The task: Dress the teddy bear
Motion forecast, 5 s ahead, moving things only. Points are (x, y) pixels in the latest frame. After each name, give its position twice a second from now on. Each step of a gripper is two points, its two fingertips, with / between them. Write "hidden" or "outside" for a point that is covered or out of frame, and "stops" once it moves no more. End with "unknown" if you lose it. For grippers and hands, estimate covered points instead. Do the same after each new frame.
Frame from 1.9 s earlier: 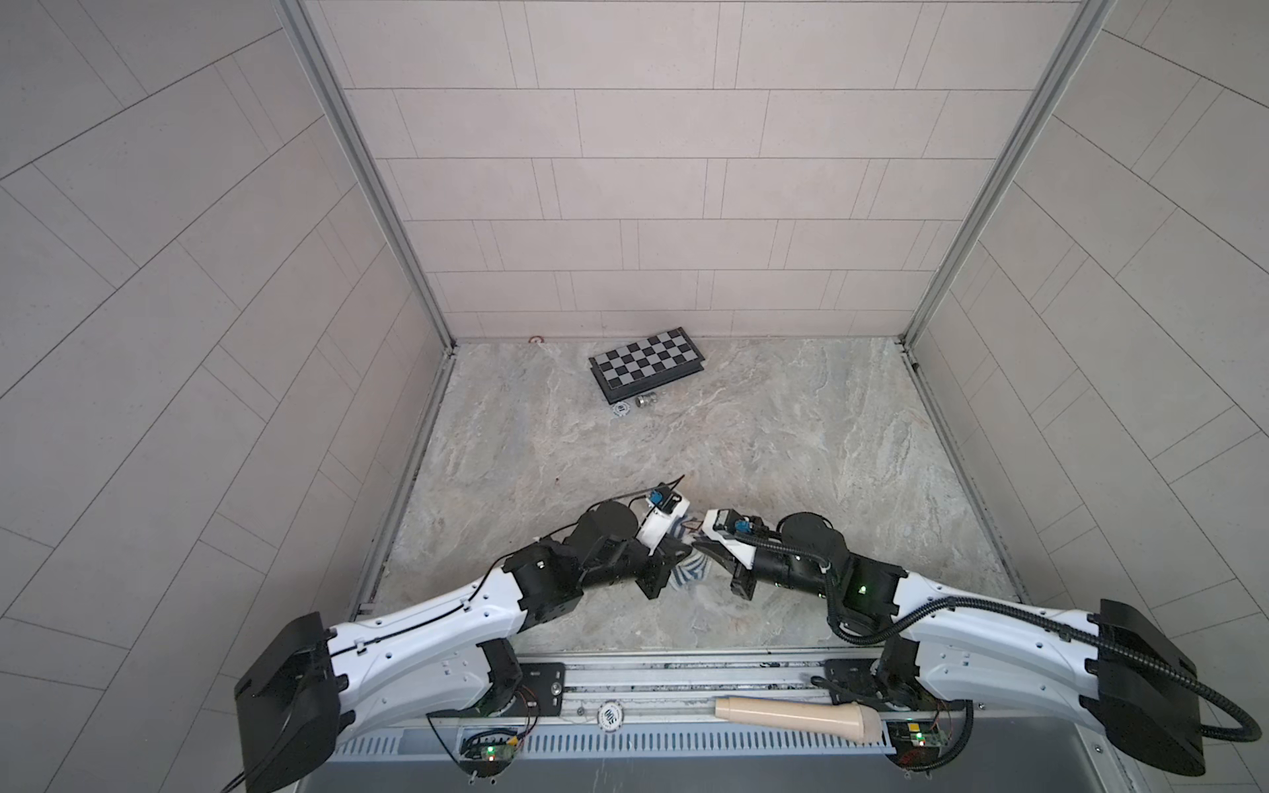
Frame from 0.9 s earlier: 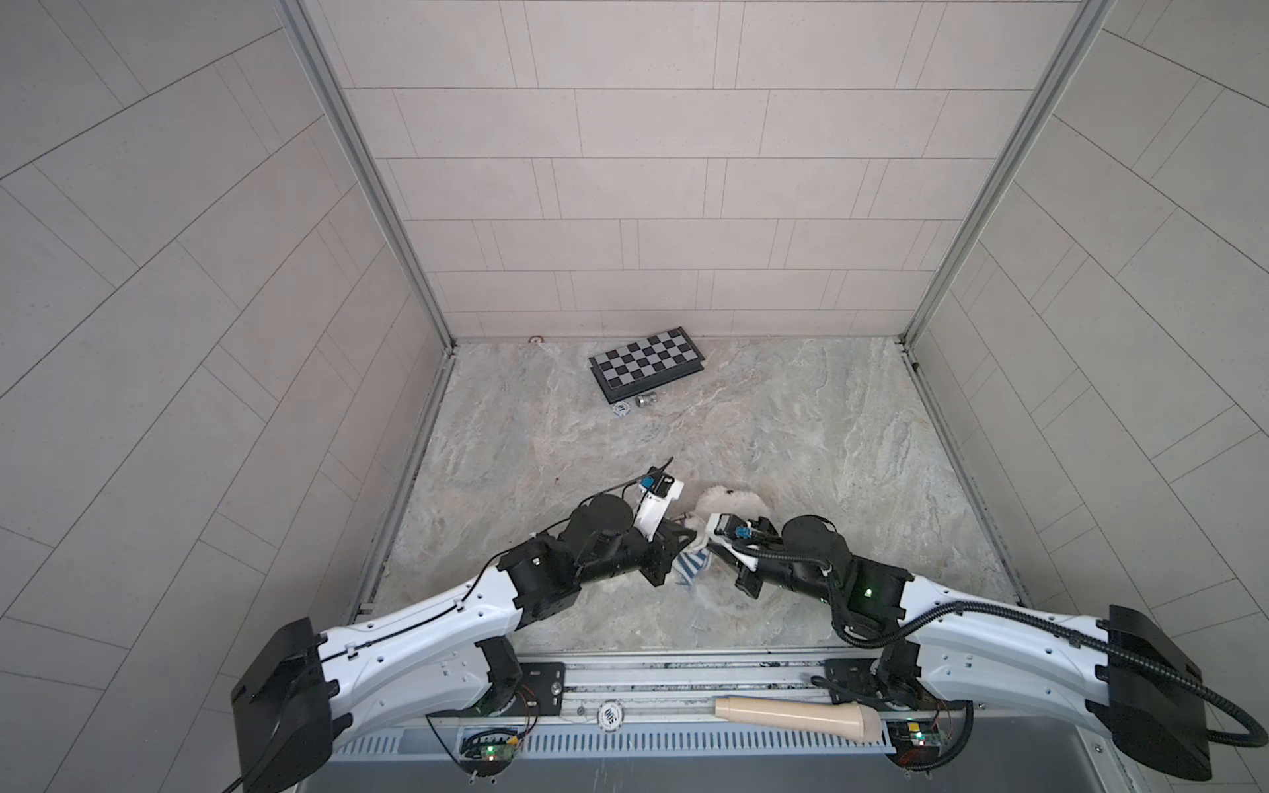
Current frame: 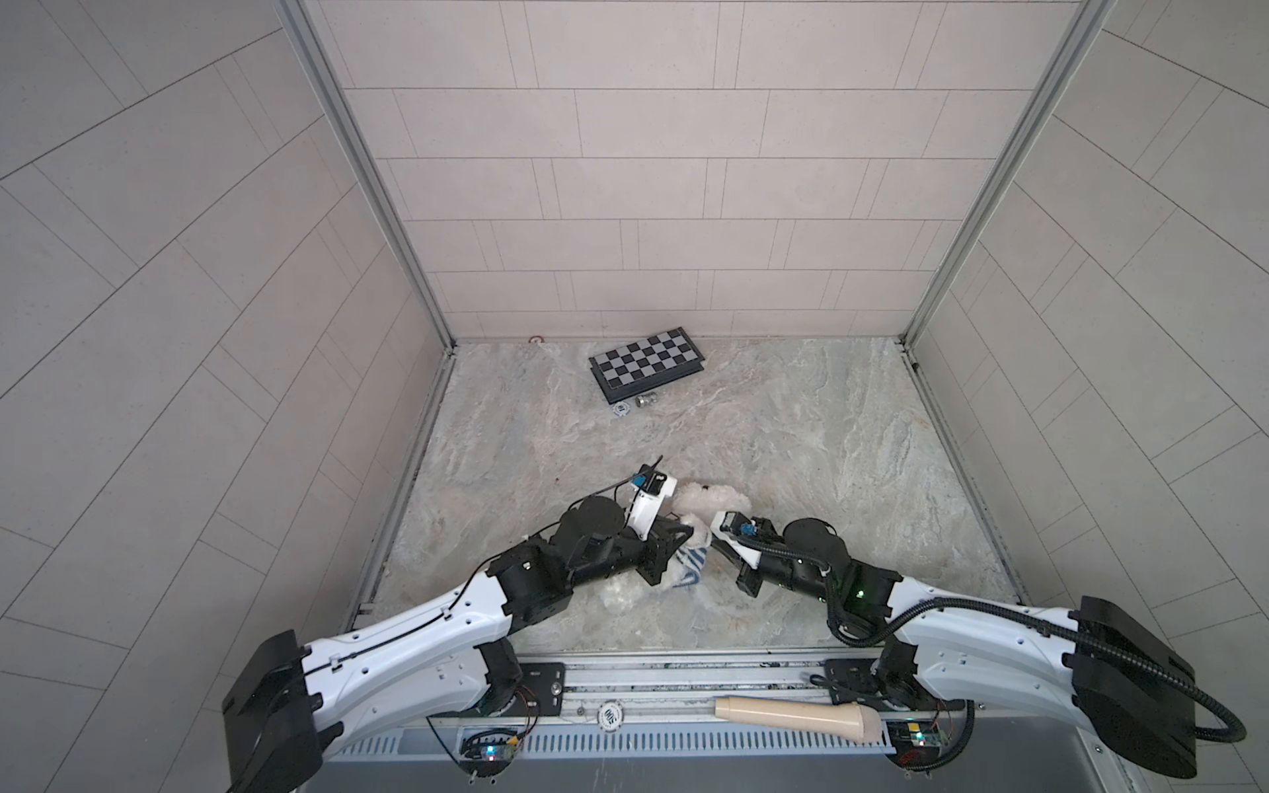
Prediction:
white teddy bear: (678, 543) (681, 543) (686, 542) (691, 531) (693, 518) stops
blue and white striped sweater: (688, 551) (692, 551) (697, 550) (702, 539) (706, 525) stops
left gripper: (694, 527)/(690, 535) (696, 528)/(692, 536) (697, 526)/(694, 534) (699, 510)/(695, 518) (707, 499)/(703, 507) (703, 498)/(700, 506) (701, 495)/(698, 503) (701, 492)/(697, 500) stops
right gripper: (710, 535)/(710, 543) (716, 534)/(715, 543) (723, 533)/(720, 544) (726, 529)/(721, 543) (728, 521)/(725, 533) (740, 513)/(737, 519) (743, 514)/(736, 523) (733, 520)/(724, 535) (722, 523)/(714, 539) (713, 534)/(708, 544) (709, 548)/(703, 556)

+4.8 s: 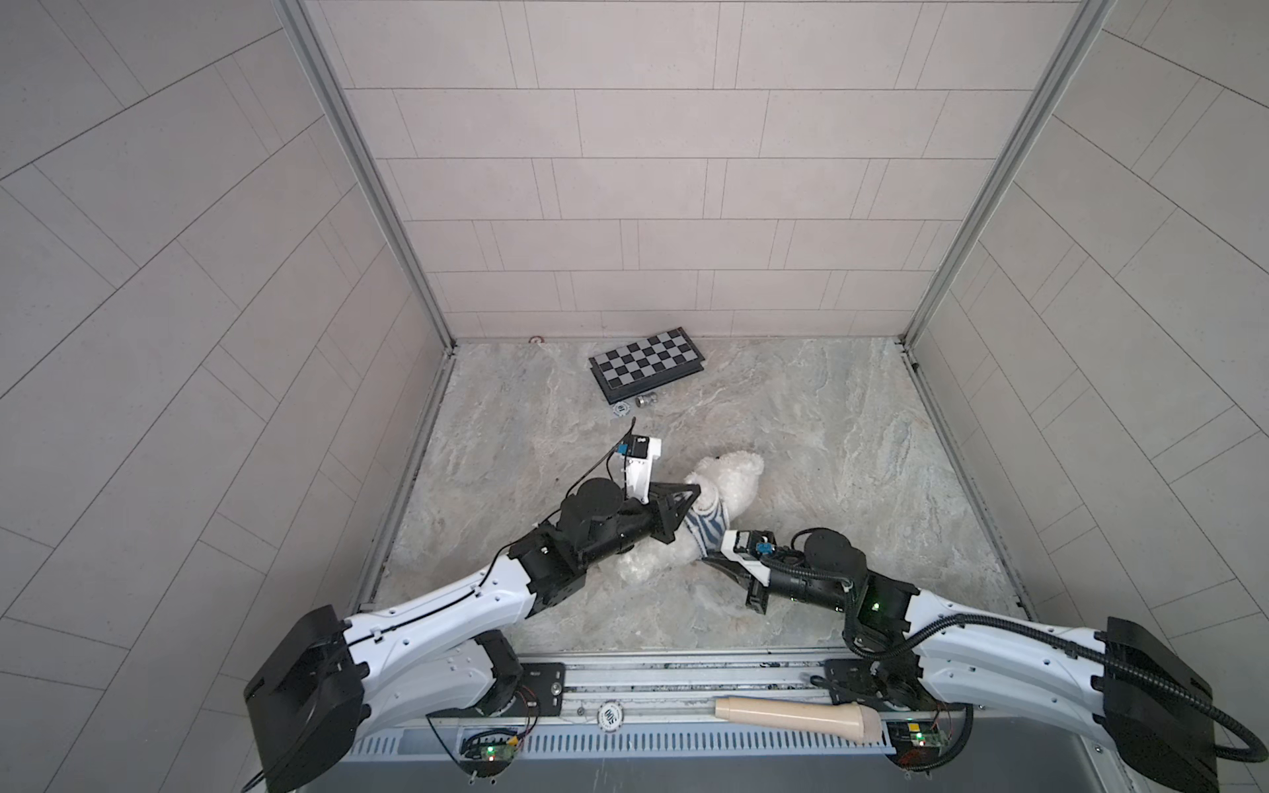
white teddy bear: (688, 517) (686, 517) (683, 519) (701, 537) (711, 553) (713, 562) stops
blue and white striped sweater: (702, 519) (702, 519) (697, 521) (713, 540) (719, 548) (723, 556) (724, 557) (722, 555) (722, 557) (725, 563) (725, 567)
left gripper: (700, 484)/(698, 492) (700, 487)/(696, 495) (688, 494)/(684, 506) (717, 530)/(711, 540) (706, 516)/(700, 526) (722, 531)/(716, 543) (713, 557)/(707, 569) (703, 566)/(699, 577) (722, 542)/(716, 553) (726, 546)/(720, 557) (721, 565)/(715, 576)
right gripper: (708, 551)/(702, 559) (710, 543)/(705, 552) (735, 517)/(721, 539) (765, 491)/(743, 512) (749, 495)/(728, 516) (744, 509)/(727, 527) (752, 510)/(737, 525) stops

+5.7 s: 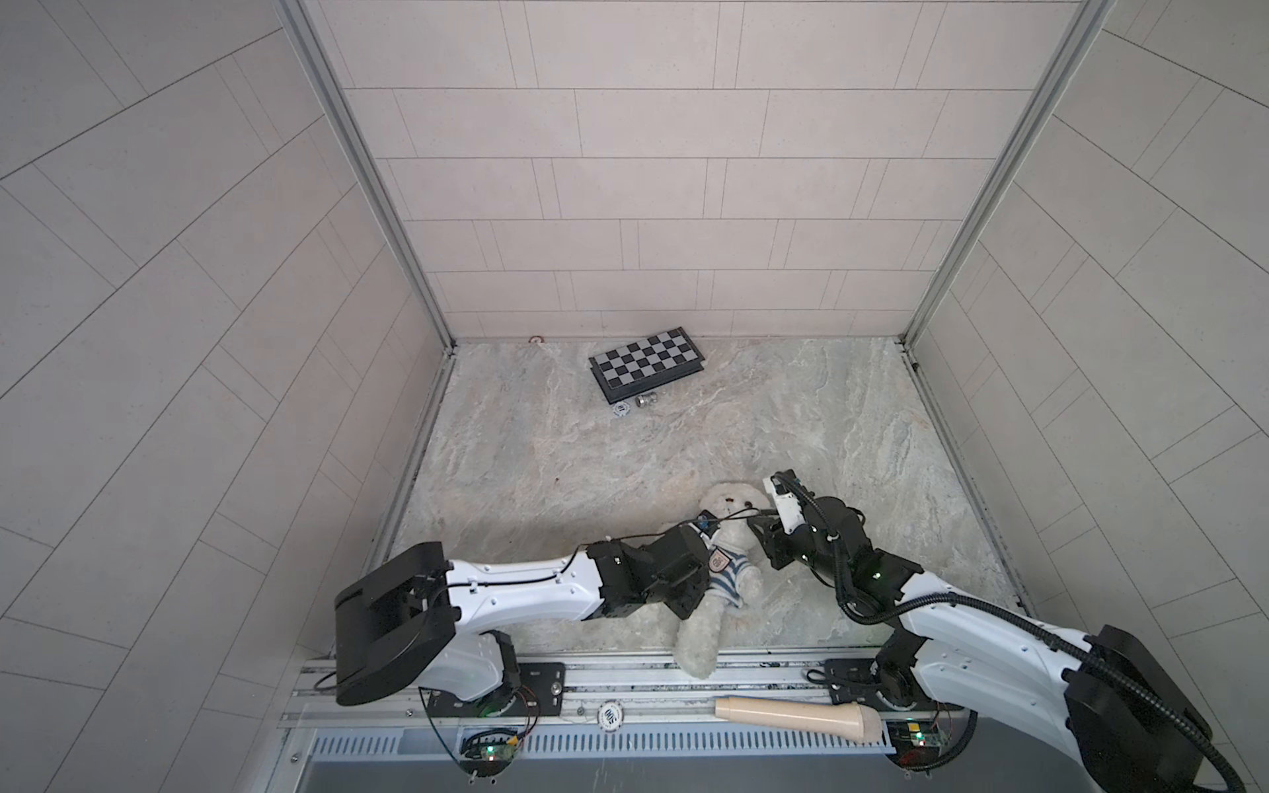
white teddy bear: (716, 571) (715, 570) (713, 568) (712, 567) (713, 567) (714, 566) (715, 563) (712, 561) (710, 561) (705, 559) (701, 548)
blue and white striped sweater: (722, 569) (719, 567) (717, 564) (716, 563) (717, 561) (717, 559) (715, 557) (712, 555) (710, 555) (705, 552) (702, 540)
left gripper: (710, 577)/(704, 589) (711, 573)/(705, 585) (713, 561)/(707, 573) (711, 559)/(705, 571) (733, 578)/(725, 588) (771, 600)/(761, 608) (800, 596)/(790, 604) (806, 593)/(796, 601) (815, 590)/(805, 598) (792, 565)/(782, 576) (730, 513)/(723, 527)
right gripper: (757, 508)/(746, 519) (759, 508)/(744, 518) (757, 509)/(740, 521) (757, 510)/(739, 523) (772, 505)/(760, 517) (794, 499)/(790, 507) (806, 495)/(802, 503) (810, 494)/(806, 502) (813, 494)/(809, 502) (813, 494)/(809, 503) (794, 495)/(777, 504)

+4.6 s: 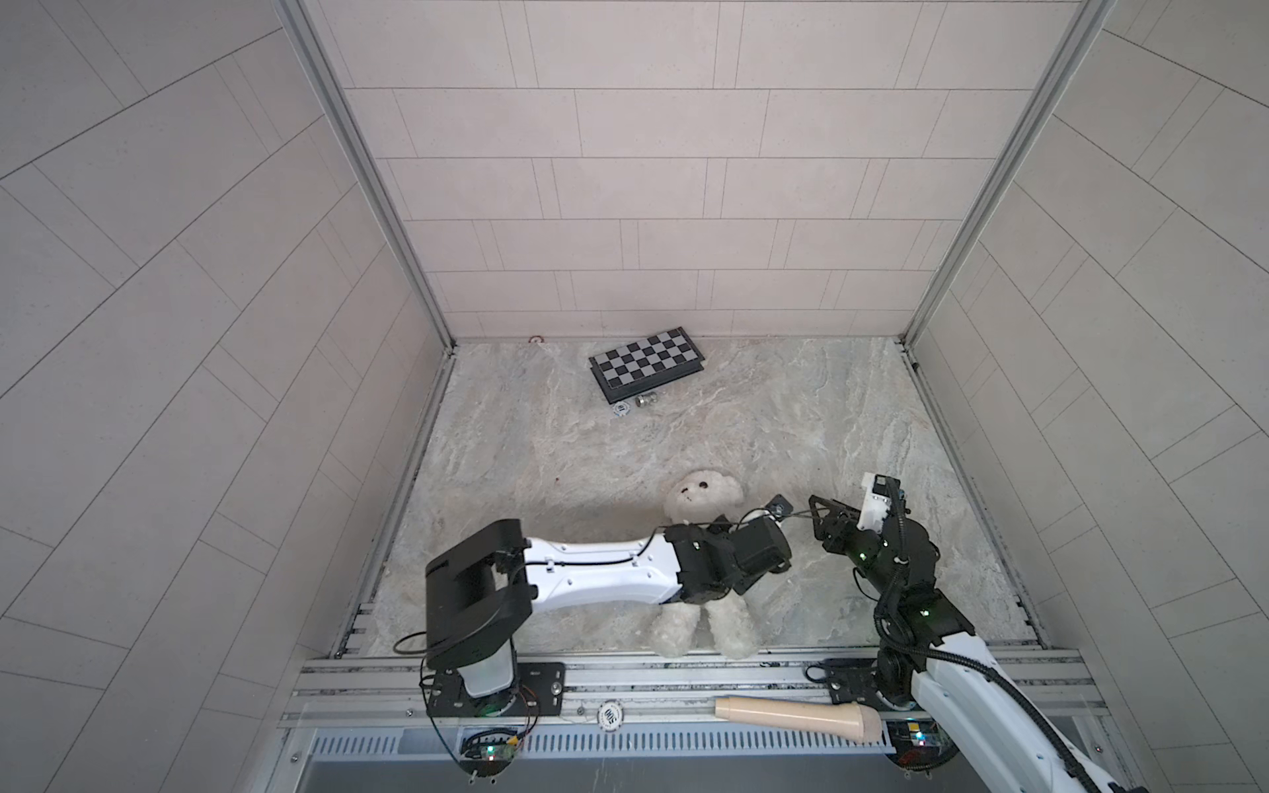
white teddy bear: (704, 559) (700, 545) (698, 529) (699, 518) (709, 523) (713, 533) (706, 537) (701, 529) stops
blue and white striped sweater: (704, 551) (702, 537) (714, 521) (715, 514) (725, 520) (725, 524) (711, 526) stops
left gripper: (785, 559)/(775, 571) (716, 502)/(710, 515) (722, 488)/(716, 498) (723, 482)/(717, 493) (718, 479)/(713, 490) (704, 484)/(700, 496) (685, 480)/(679, 494) (698, 483)/(692, 496) (708, 508)/(702, 520) (702, 524)/(696, 536) (692, 538)/(686, 550)
right gripper: (813, 494)/(809, 504) (789, 496)/(769, 504) (742, 511)/(726, 539) (739, 511)/(723, 532) (741, 506)/(728, 519) (727, 498)/(716, 519) (717, 499)/(706, 520) (746, 481)/(731, 491) stops

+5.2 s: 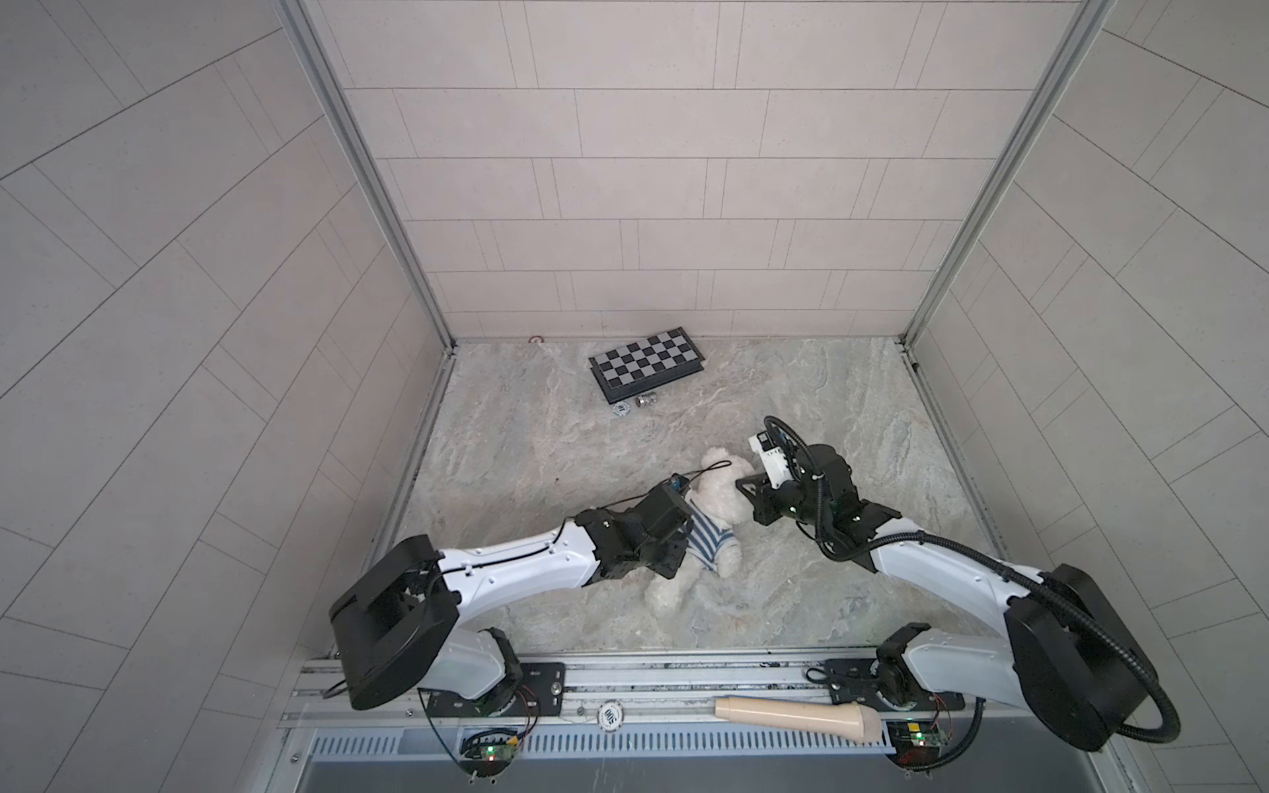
white teddy bear: (698, 527) (696, 522) (698, 521) (700, 518) (702, 516) (706, 509) (710, 504) (713, 500) (721, 495) stops
blue and white striped sweater: (700, 529) (693, 526) (694, 527) (696, 523) (698, 520) (699, 514) (702, 510) (704, 506) (713, 501) stops
left gripper: (688, 543)/(682, 555) (676, 547)/(672, 557) (673, 528)/(669, 538) (683, 525)/(678, 535) (680, 525)/(675, 535) (670, 524)/(666, 535) (664, 521)/(660, 533) (671, 519)/(665, 531) (690, 519)/(682, 532) (720, 535)/(714, 543) (722, 525)/(716, 535)
right gripper: (749, 476)/(736, 482) (746, 476)/(732, 483) (750, 481)/(736, 488) (753, 480)/(739, 487) (755, 478)/(741, 484) (761, 475)/(747, 481) (767, 474)/(754, 480) (771, 473)/(756, 477) (778, 470)/(764, 473) stops

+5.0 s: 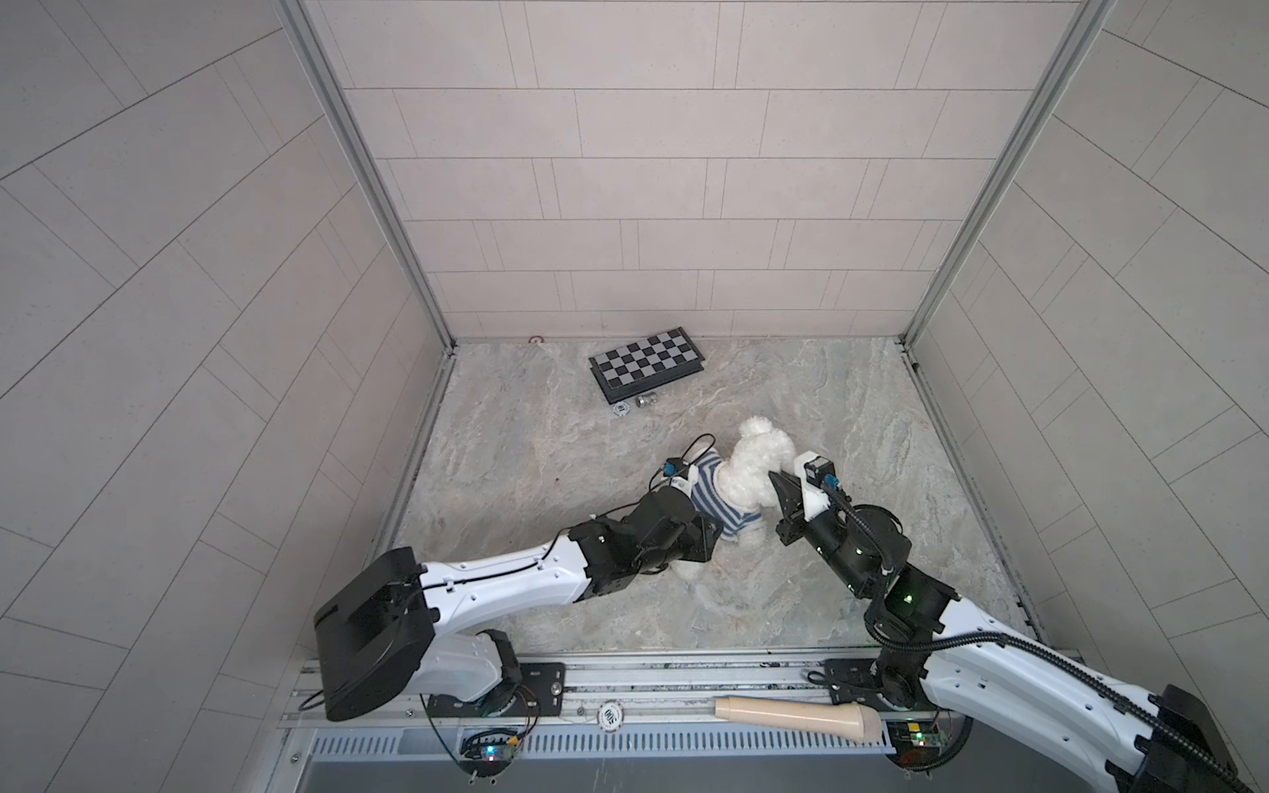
blue and white striped sweater: (720, 496) (720, 494) (716, 494) (710, 496) (704, 501) (699, 506) (698, 511) (696, 511) (696, 514) (698, 513) (706, 505)
left gripper: (722, 525)/(716, 535) (716, 521)/(710, 533) (696, 520)/(691, 532) (685, 520)/(681, 532) (679, 521)/(675, 533) (673, 515)/(668, 526) (665, 501)/(659, 511) (659, 500)/(654, 510) (654, 504)/(650, 513) (659, 511)/(655, 519) (681, 520)/(676, 531)
right gripper: (783, 470)/(767, 472) (783, 470)/(769, 472) (783, 471)/(768, 473) (779, 474)/(763, 477) (772, 478)/(756, 481) (766, 480)/(750, 485) (763, 482)/(748, 488) (763, 482)/(748, 488) (763, 483)/(748, 489) (766, 482)/(752, 487) (774, 477)/(759, 481)

